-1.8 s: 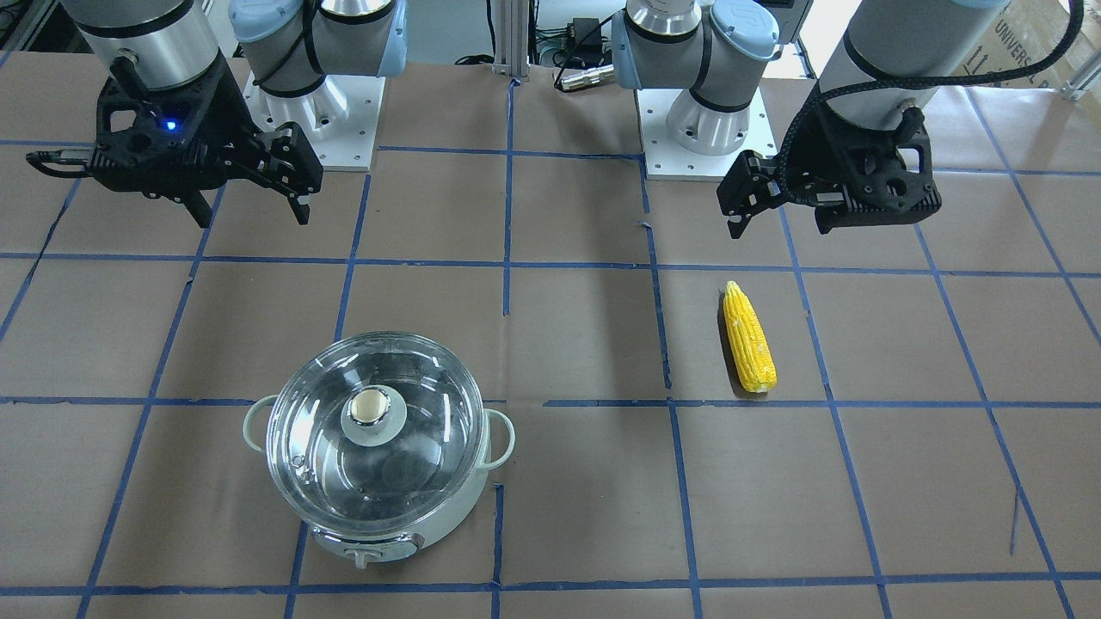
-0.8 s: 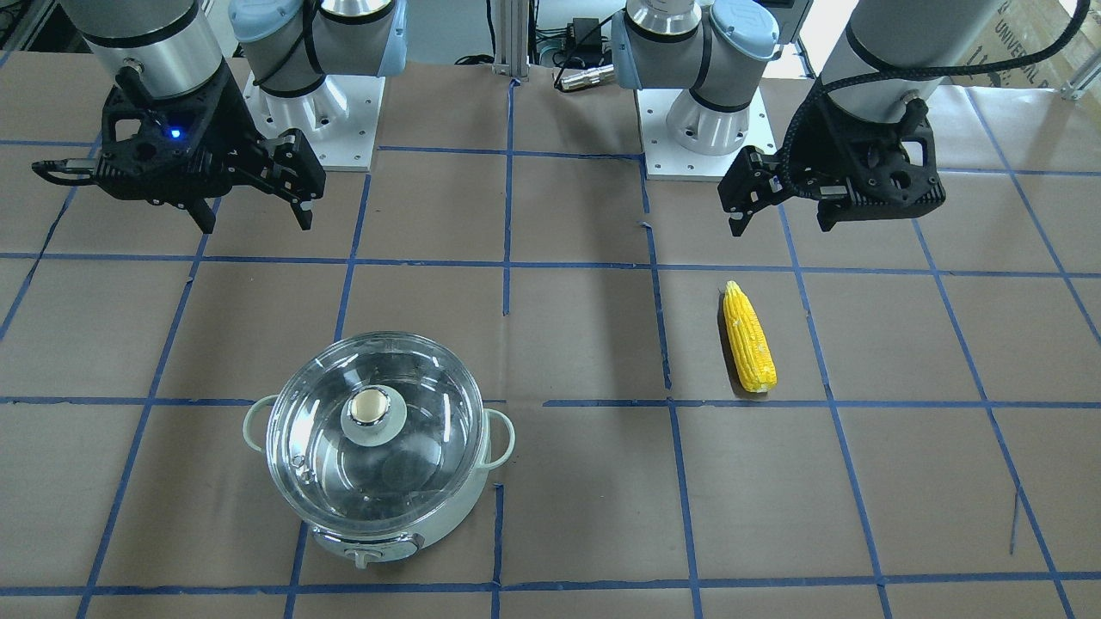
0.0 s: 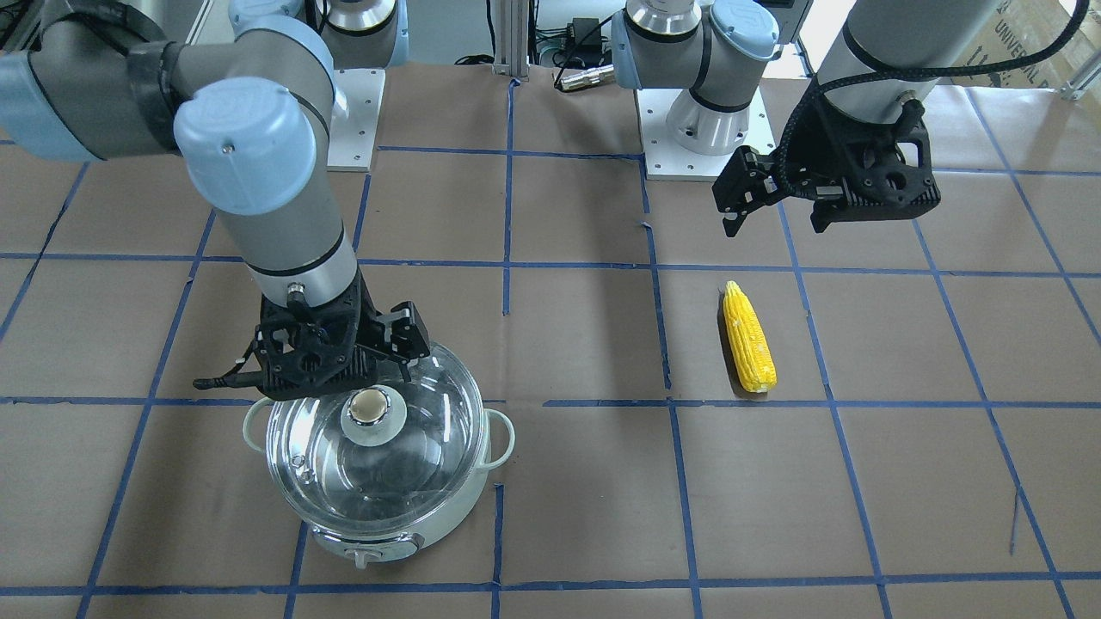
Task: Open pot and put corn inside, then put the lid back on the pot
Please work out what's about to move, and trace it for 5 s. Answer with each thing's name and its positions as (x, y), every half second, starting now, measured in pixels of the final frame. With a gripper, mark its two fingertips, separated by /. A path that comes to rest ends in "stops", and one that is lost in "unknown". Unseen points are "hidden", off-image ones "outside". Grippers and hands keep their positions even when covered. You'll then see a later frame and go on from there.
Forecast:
glass pot lid with knob: (375, 428) (375, 428) (375, 428) (365, 410) (345, 375) (309, 317) (257, 229) (266, 211) (272, 198) stops
yellow corn cob: (748, 339) (748, 339) (748, 339) (748, 339) (748, 339) (748, 339) (748, 339) (748, 339) (739, 338) (711, 336) (674, 338)
robot's left gripper: (811, 228)/(730, 232) (810, 236)/(730, 240) (810, 238)/(730, 242) (811, 239)/(731, 242) (813, 239)/(733, 242) (810, 246)/(732, 245) (789, 309)/(722, 305) (782, 345)/(724, 342) (779, 367)/(724, 364) (759, 358)/(733, 357) (699, 362)/(670, 363)
robot's right gripper: (402, 376)/(319, 389) (404, 410)/(328, 423) (405, 414)/(336, 426) (396, 407)/(341, 415) (382, 387)/(338, 394) (327, 279)/(277, 286) (268, 179)/(218, 183) (281, 166)/(234, 170) stops

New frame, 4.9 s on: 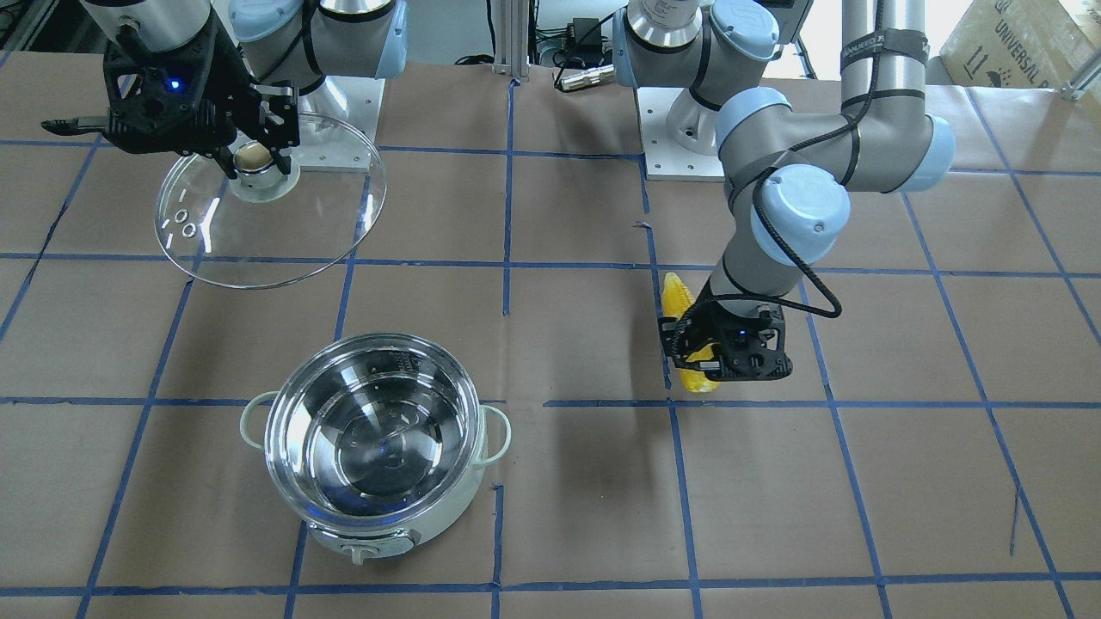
glass pot lid with knob: (270, 201) (270, 201) (270, 201) (270, 201) (270, 202) (272, 204) (294, 260) (322, 330) (350, 397) (356, 402) (363, 407)
yellow corn cob: (686, 334) (583, 375) (479, 416) (410, 439) (377, 446) (370, 447) stops
robot's left gripper: (710, 361)/(681, 362) (607, 386)/(573, 386) (490, 428)/(461, 427) (425, 446)/(400, 444) (413, 456)/(386, 453) (447, 454)/(370, 447) (530, 461)/(444, 449) (664, 404)/(578, 396) (752, 318)/(671, 320) (755, 280)/(677, 281) (765, 273)/(685, 275)
robot's right gripper: (284, 169)/(238, 173) (283, 170)/(238, 174) (283, 170)/(237, 175) (283, 170)/(237, 175) (282, 171)/(236, 175) (284, 175)/(239, 179) (299, 208)/(253, 211) (342, 304)/(294, 310) (368, 374)/(322, 383) (383, 382)/(340, 391) (385, 385)/(342, 394)

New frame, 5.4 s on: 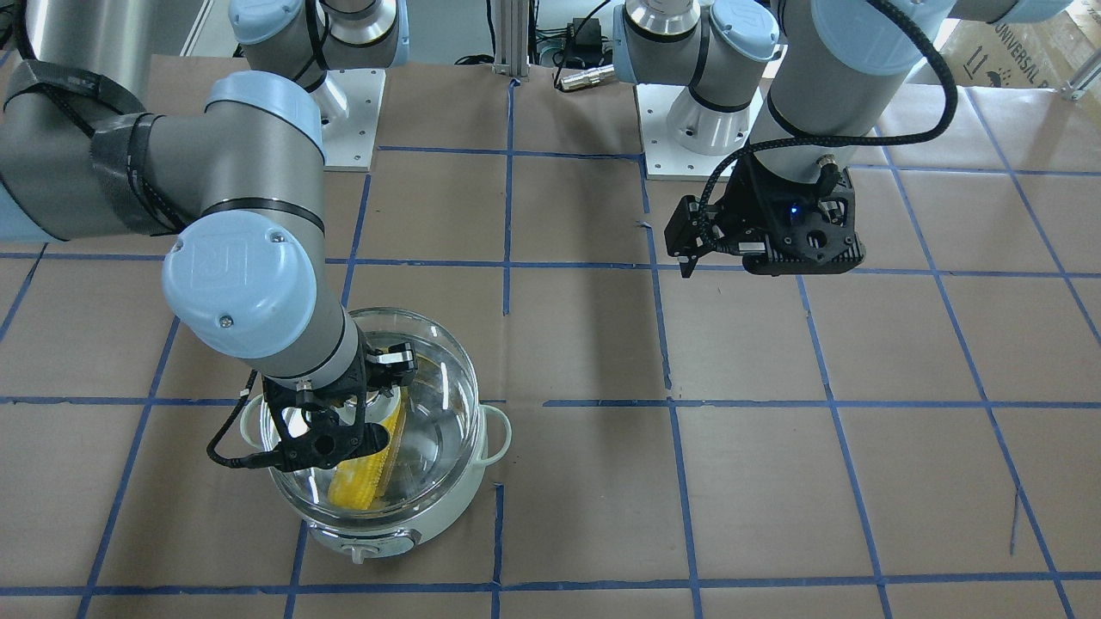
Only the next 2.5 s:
robot's right gripper: (385, 388)/(342, 397) (386, 391)/(343, 400) (384, 394)/(341, 402) (390, 394)/(331, 404) (370, 345)/(307, 355) (339, 230)/(272, 237)

